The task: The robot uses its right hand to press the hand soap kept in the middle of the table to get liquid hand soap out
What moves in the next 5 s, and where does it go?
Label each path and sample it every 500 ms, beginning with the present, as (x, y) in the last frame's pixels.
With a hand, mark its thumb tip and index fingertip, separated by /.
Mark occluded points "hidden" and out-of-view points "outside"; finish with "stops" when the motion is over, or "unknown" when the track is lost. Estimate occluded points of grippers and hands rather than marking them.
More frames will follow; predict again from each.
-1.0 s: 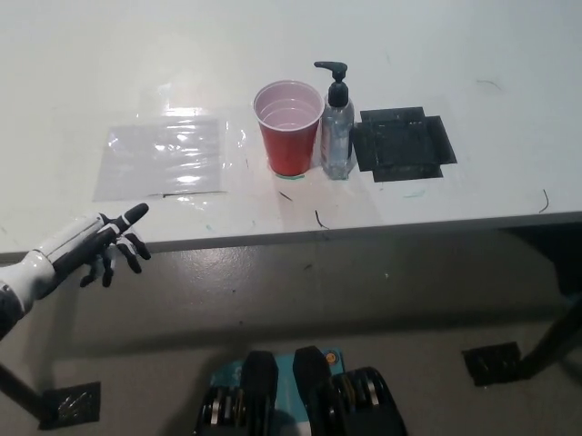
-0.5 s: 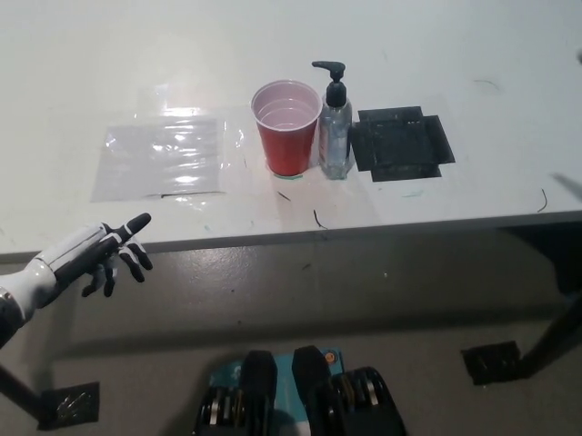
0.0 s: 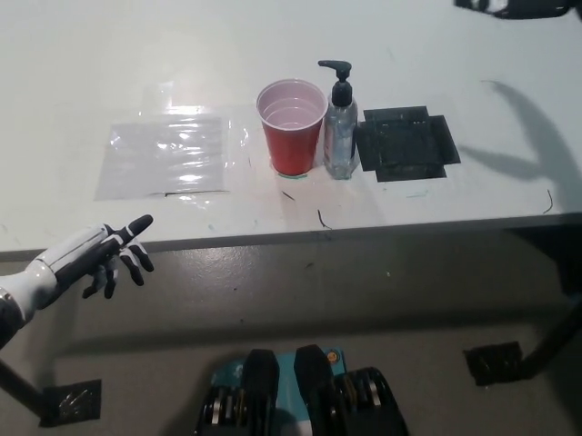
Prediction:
left robot hand: (150, 219)/(151, 270) (153, 221)/(153, 272) (157, 221)/(156, 272) (160, 215)/(156, 266) (159, 210)/(154, 261) (160, 211)/(155, 263) (158, 208)/(153, 260) (162, 194)/(155, 247) (162, 192)/(155, 245) (161, 190)/(155, 242) (160, 187)/(153, 239)
right robot hand: (457, 3)/(473, 0) (360, 45)/(350, 0) (329, 95)/(306, 0) (332, 111)/(300, 10) (309, 128)/(272, 26) (316, 147)/(281, 51) (320, 146)/(289, 49) (307, 154)/(272, 55) (315, 160)/(274, 66) (324, 163)/(283, 72) (317, 165)/(281, 71)

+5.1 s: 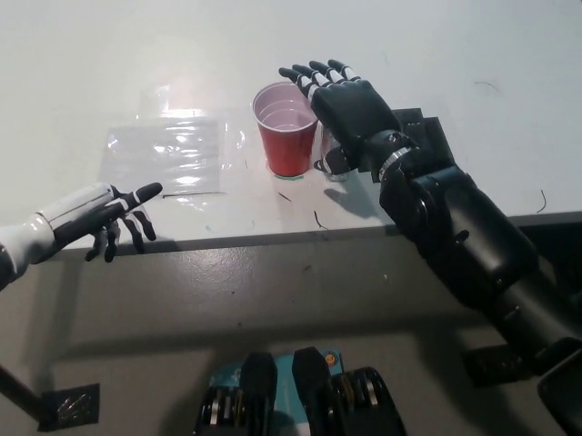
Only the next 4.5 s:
left robot hand: (160, 186)/(153, 239) (161, 185)/(154, 238) (161, 183)/(154, 236) (161, 193)/(154, 244) (160, 208)/(153, 260) (159, 222)/(152, 273) (147, 236)/(142, 288) (138, 238)/(135, 290) (135, 233)/(132, 285) (138, 229)/(137, 282)
right robot hand: (316, 165)/(280, 71) (310, 167)/(277, 73) (310, 165)/(277, 71) (321, 134)/(291, 44) (342, 82)/(316, 0) (345, 20)/(364, 0) (487, 48)/(538, 0) (543, 176)/(580, 141) (539, 254)/(580, 258) (549, 255)/(580, 274)

